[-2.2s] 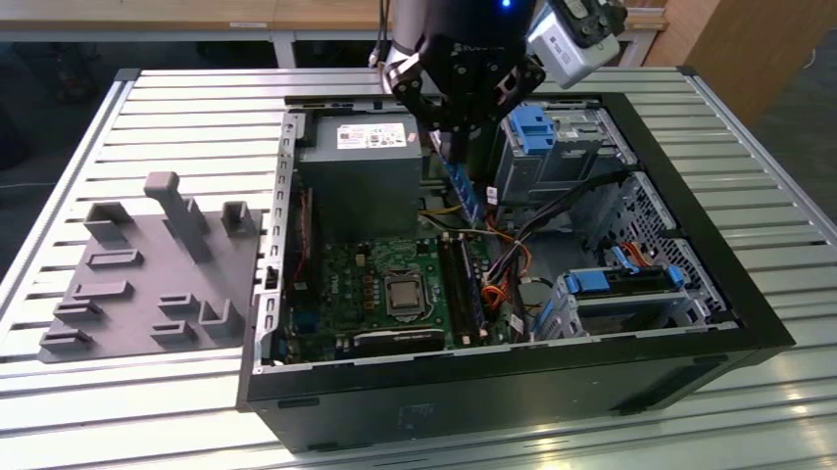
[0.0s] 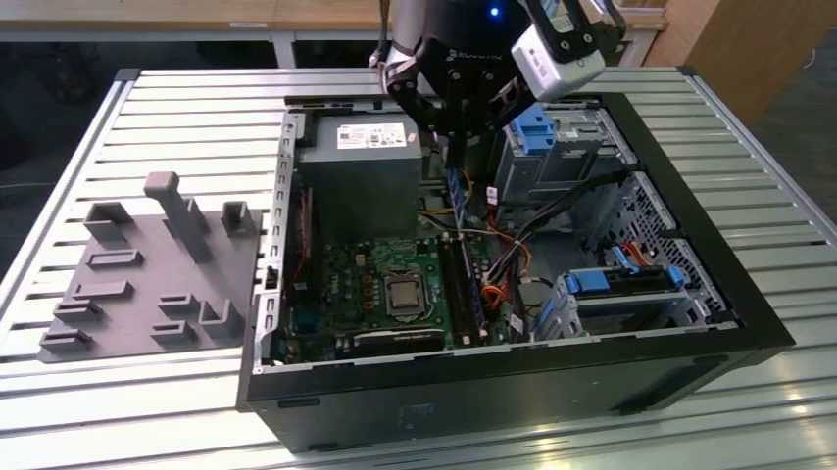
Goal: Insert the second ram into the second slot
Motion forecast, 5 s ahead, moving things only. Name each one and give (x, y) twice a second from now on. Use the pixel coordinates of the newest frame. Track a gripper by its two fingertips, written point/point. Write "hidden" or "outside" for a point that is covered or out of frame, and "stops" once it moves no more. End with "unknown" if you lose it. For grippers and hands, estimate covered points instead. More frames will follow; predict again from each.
blue RAM stick: (455, 183) (455, 185) (454, 186) (454, 188) (454, 189) (454, 190) (453, 192) (452, 197) (452, 200) stops
gripper: (456, 163)/(454, 163) (456, 165)/(454, 165) (455, 167)/(453, 167) (455, 167)/(453, 167) (455, 168)/(453, 168) (455, 169)/(453, 169) (454, 173)/(453, 173) (454, 175)/(452, 175) (454, 177)/(452, 177) (453, 181)/(451, 181) (453, 184)/(451, 184)

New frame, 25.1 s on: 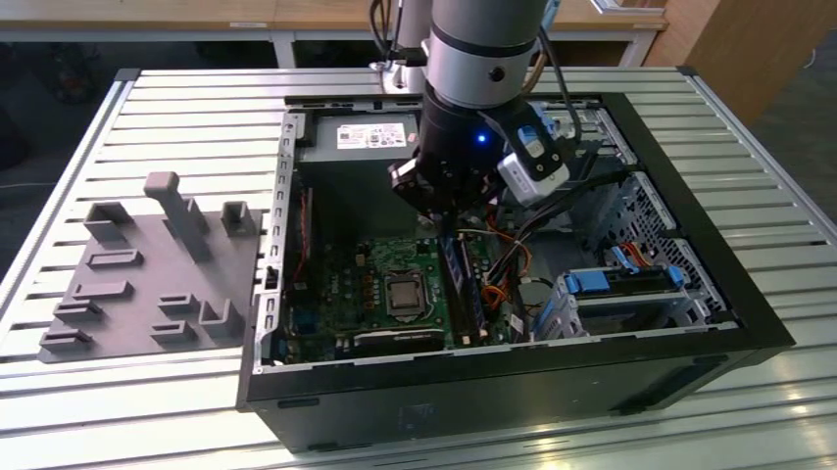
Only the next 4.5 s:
blue RAM stick: (450, 249) (449, 252) (449, 257) (449, 262) (448, 264) (447, 266) stops
gripper: (447, 231)/(446, 231) (445, 234)/(444, 234) (446, 239)/(444, 239) (447, 246)/(445, 246) (446, 248)/(445, 248) stops

